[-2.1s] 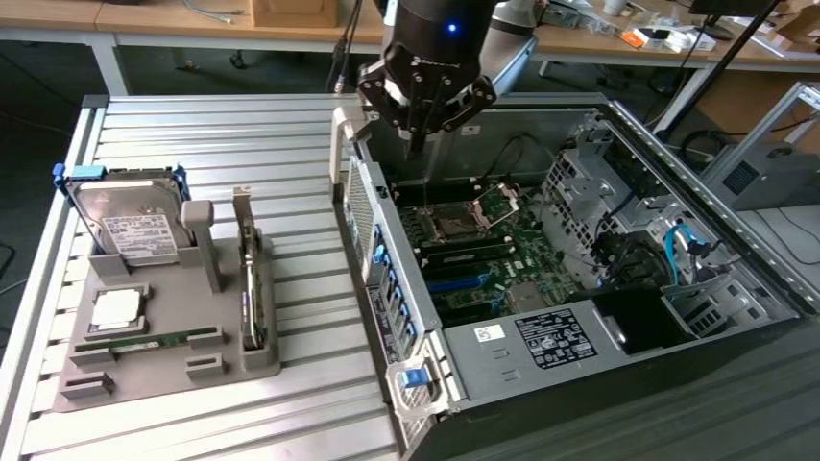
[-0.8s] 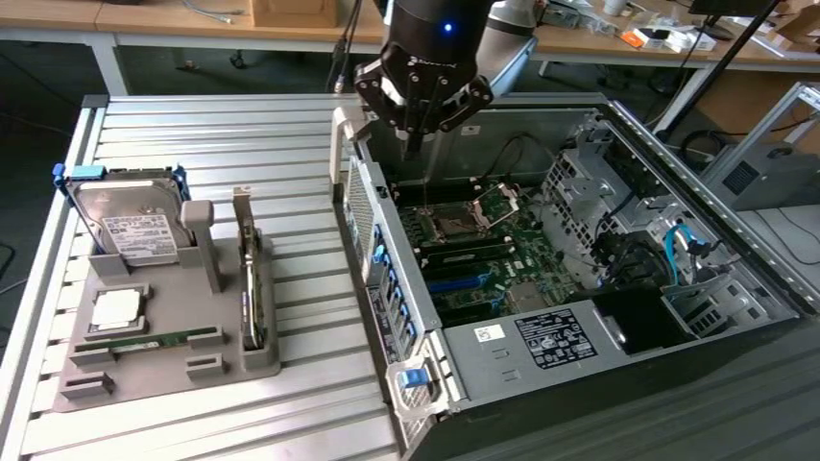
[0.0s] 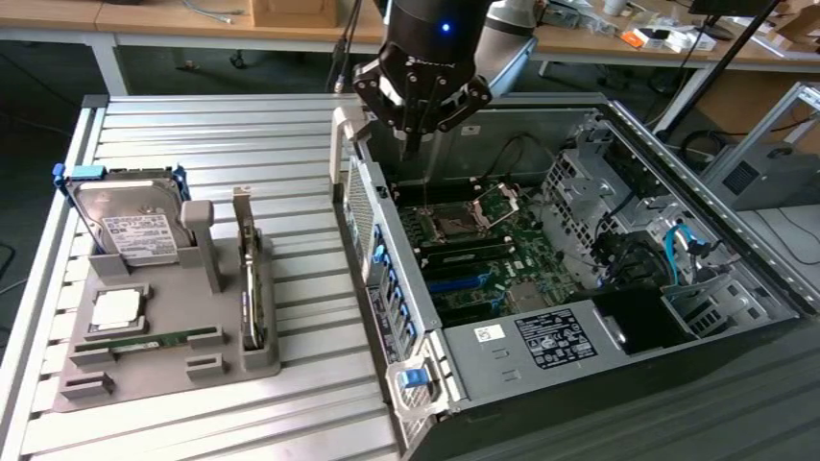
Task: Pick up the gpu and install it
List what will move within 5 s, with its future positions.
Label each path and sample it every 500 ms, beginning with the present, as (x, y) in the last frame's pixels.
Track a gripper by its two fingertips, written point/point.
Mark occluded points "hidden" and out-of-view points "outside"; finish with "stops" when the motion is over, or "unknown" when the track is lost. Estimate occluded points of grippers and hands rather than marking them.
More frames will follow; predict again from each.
gripper: (407, 154)/(406, 154) (405, 154)/(405, 154) (404, 155)/(403, 155) (402, 155)/(401, 155) (400, 155)/(399, 155) (397, 155)/(396, 155) (393, 155)/(392, 155) (388, 155)/(388, 155) (385, 156)/(384, 156) stops

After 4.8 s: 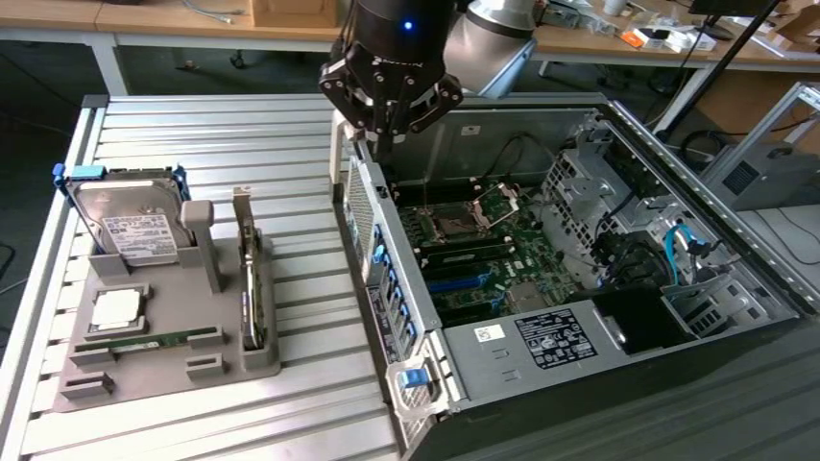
gripper: (380, 156)/(380, 156) (377, 156)/(377, 156) (375, 156)/(374, 156) (372, 156)/(371, 156) (368, 157)/(367, 157) (364, 157)/(363, 157) (360, 157)/(360, 157) (357, 157)/(357, 157) (353, 157)/(353, 157) stops

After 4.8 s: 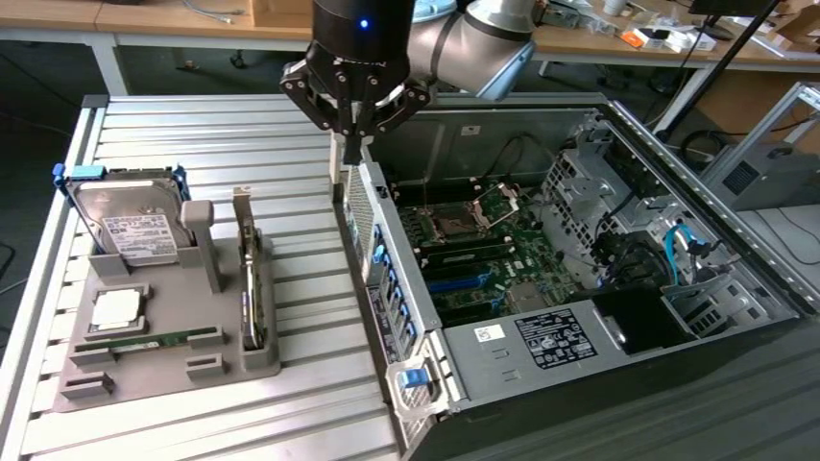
gripper: (350, 158)/(349, 158) (348, 158)/(348, 158) (346, 158)/(346, 158) (345, 158)/(344, 158) (343, 158)/(342, 158) (341, 158)/(340, 158) (339, 158)/(339, 158) (338, 158)/(337, 158) (336, 159)/(335, 159) stops

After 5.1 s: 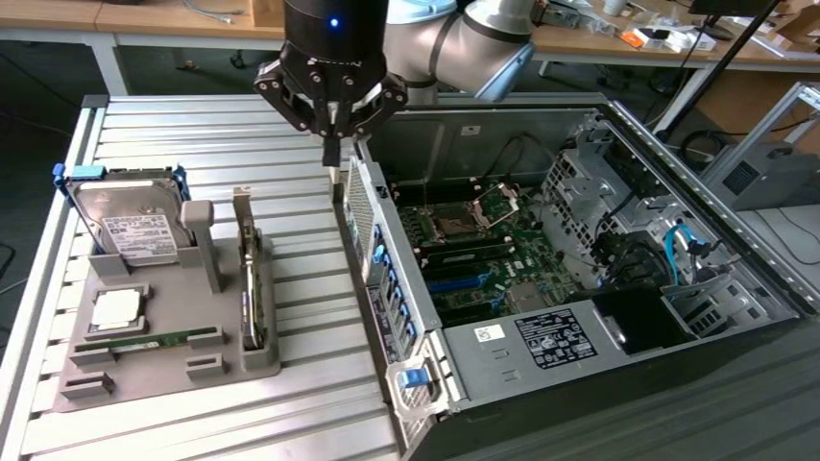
gripper: (330, 159)/(330, 159) (327, 159)/(327, 159) (325, 159)/(324, 159) (323, 160)/(322, 160) (321, 160)/(320, 160) (318, 160)/(317, 160) (316, 160)/(315, 160) (314, 160)/(313, 160) stops

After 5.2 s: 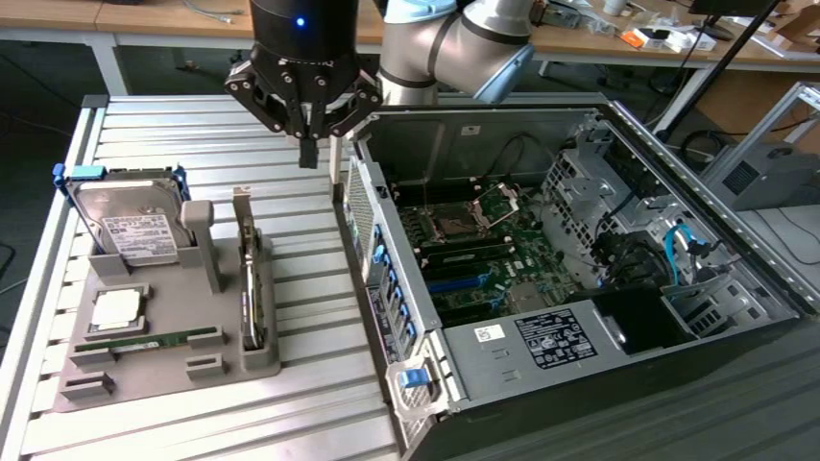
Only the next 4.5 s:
gripper: (308, 161)/(307, 161) (306, 161)/(306, 161) (305, 161)/(305, 161) (303, 161)/(302, 161) (298, 161)/(298, 161) (293, 162)/(292, 162) (289, 162)/(288, 162) (288, 165)/(287, 165) (289, 170)/(288, 170) (290, 177)/(289, 177)

